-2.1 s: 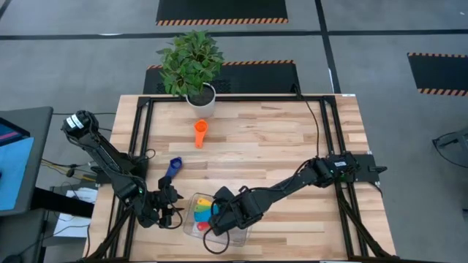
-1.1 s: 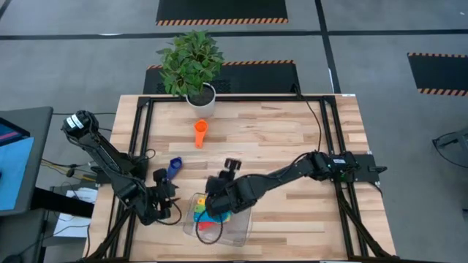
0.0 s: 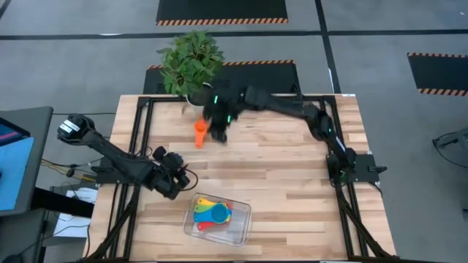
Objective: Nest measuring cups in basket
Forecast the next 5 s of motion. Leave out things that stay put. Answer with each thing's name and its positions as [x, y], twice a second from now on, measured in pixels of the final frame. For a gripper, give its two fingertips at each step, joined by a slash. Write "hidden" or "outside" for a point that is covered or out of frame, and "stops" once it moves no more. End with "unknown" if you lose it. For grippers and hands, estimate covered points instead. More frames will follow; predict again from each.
orange measuring cup: [200, 132] [200, 132] [200, 132] [200, 132] [201, 134] [214, 148] hidden hidden hidden [222, 149] [222, 149]
robot's left gripper: [182, 157]/[188, 164] [183, 138]/[187, 141] [193, 130]/[193, 130] [198, 125]/[198, 125] [203, 130]/[203, 130] [220, 143]/[220, 143] [235, 153]/[235, 153] [220, 156]/[220, 156] [219, 156]/[219, 156] [219, 155]/[219, 155] [223, 154]/[223, 154]
robot's right gripper: [207, 134]/[207, 131] [252, 145]/[253, 143] [290, 163]/[291, 162] [287, 163]/[287, 163] [278, 162]/[279, 162] [278, 163]/[279, 162] [279, 165]/[279, 164] [276, 166]/[277, 165] [262, 163]/[262, 162] [256, 157]/[257, 156] [257, 153]/[257, 152]

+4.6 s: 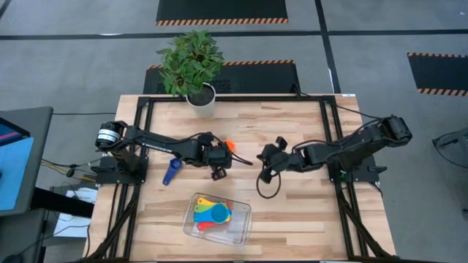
orange measuring cup: [222, 149] [222, 149] [222, 149] [222, 149] [222, 149] [223, 150] [226, 152] hidden [214, 213] [205, 212] [211, 216]
robot's left gripper: [220, 155]/[220, 155] [223, 154]/[223, 154] [206, 145]/[206, 145] [181, 140]/[181, 140] [182, 147]/[182, 147] [183, 148]/[183, 148] [179, 146]/[179, 146] [178, 145]/[178, 145] [180, 146]/[180, 146] [182, 150]/[182, 150] [181, 150]/[181, 150]
robot's right gripper: [256, 156]/[257, 155] [257, 153]/[258, 152] [253, 150]/[254, 149] [233, 146]/[233, 145] [227, 160]/[225, 152] [230, 157]/[229, 150] [243, 160]/[243, 159] [252, 176]/[252, 175] [217, 222]/[217, 221] [207, 220]/[207, 219] [214, 223]/[214, 223]

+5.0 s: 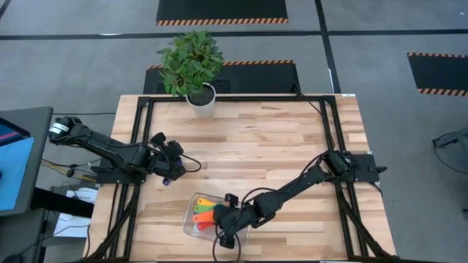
dark blue measuring cup: [173, 169] [173, 169] [173, 169] [173, 169] [173, 169] [173, 169] [173, 173] [172, 189] [171, 191] hidden hidden
robot's left gripper: [181, 150]/[181, 150] [181, 150]/[181, 150] [181, 150]/[181, 150] [178, 152]/[178, 152] [180, 158]/[180, 158] [179, 156]/[182, 161] [177, 160]/[181, 164] [176, 159]/[181, 164] [165, 179]/[170, 184] [165, 186]/[173, 186] [170, 184]/[177, 183]
robot's right gripper: [214, 223]/[214, 223] [216, 222]/[217, 219] [211, 228]/[213, 220] [222, 203]/[222, 196] [261, 163]/[261, 158] [291, 153]/[293, 149] [286, 157]/[288, 153] stops

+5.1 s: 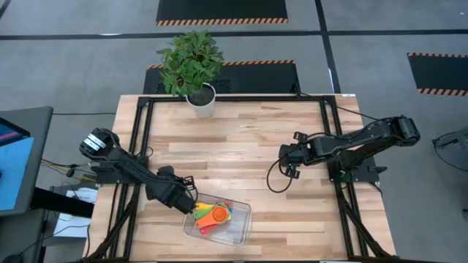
dark blue measuring cup: hidden hidden hidden hidden hidden hidden [175, 192] [176, 190] [194, 184] [209, 187] [220, 205]
robot's left gripper: [170, 185]/[178, 183] [168, 181]/[175, 179] [153, 176]/[161, 177] [162, 179]/[166, 186] [163, 182]/[165, 188] [167, 183]/[168, 189] [164, 185]/[164, 185] [163, 181]/[163, 181] [173, 177]/[173, 177] [208, 184]/[208, 184] [218, 199]/[218, 199]

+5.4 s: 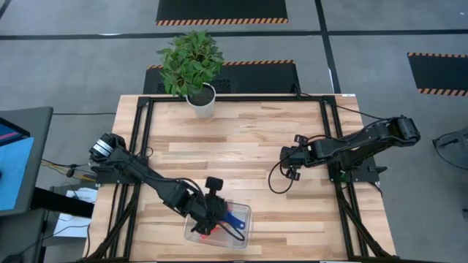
dark blue measuring cup: [229, 218] [217, 225] [210, 223] [211, 218] [215, 220] [224, 222] stops
robot's left gripper: [223, 206]/[223, 206] [223, 212]/[223, 212] [221, 211]/[221, 211] [223, 212]/[223, 212] [224, 214]/[224, 214] [227, 209]/[226, 209] [233, 188]/[233, 188] [227, 219]/[228, 220] [194, 198]/[194, 198] [181, 158]/[181, 158] [180, 165]/[180, 165]
robot's right gripper: [287, 159]/[288, 155] [286, 159]/[287, 155] [283, 159]/[284, 155] [283, 159]/[284, 155] [283, 159]/[284, 155] [283, 159]/[284, 155] [283, 159]/[284, 155] [283, 161]/[284, 156] [250, 151]/[250, 146] [226, 135]/[227, 129] [233, 190]/[231, 184]

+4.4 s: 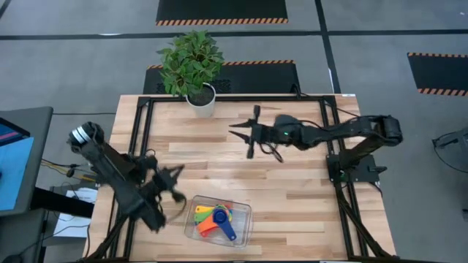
orange measuring cup: [214, 220] [214, 220] [214, 220] [214, 220] [215, 219] [215, 216] [213, 212] [210, 211] stops
dark blue measuring cup: [224, 223] [224, 223] [224, 223] [224, 223] [225, 222] [226, 217] [224, 212] [221, 210] stops
light blue measuring cup: [215, 220] [215, 220] [215, 220] [215, 220] [216, 219] [216, 215] [214, 212] [211, 210] stops
green measuring cup: [213, 216] [213, 216] [213, 216] [213, 216] [214, 215] [215, 211] [212, 208] [209, 207] stops
yellow measuring cup: [214, 214] [214, 214] [214, 214] [214, 214] [215, 212] [215, 208] [212, 205] [209, 204] stops
red measuring cup: [216, 221] [216, 221] [216, 221] [217, 221] [217, 220] [217, 216] [215, 212] [213, 211] stops
clear plastic basket: [219, 221] [219, 221] [219, 221] [219, 221] [219, 220] [219, 215] [217, 211] [215, 210] stops
robot's left gripper: [184, 165]/[184, 165] [180, 163]/[180, 163] [180, 172]/[180, 172] [192, 192]/[192, 192] [195, 206]/[195, 206] [198, 203]/[198, 203] [194, 201]/[194, 201] [190, 193]/[190, 193] [185, 197]/[185, 197] stops
robot's right gripper: [228, 132]/[229, 127] [230, 181]/[228, 176] [241, 207]/[240, 202] [240, 218]/[239, 213] [238, 217]/[237, 212] [235, 209]/[234, 203] [232, 204]/[232, 199] [228, 208]/[227, 202] [231, 207]/[229, 202] [222, 211]/[219, 206] [227, 208]/[225, 203]

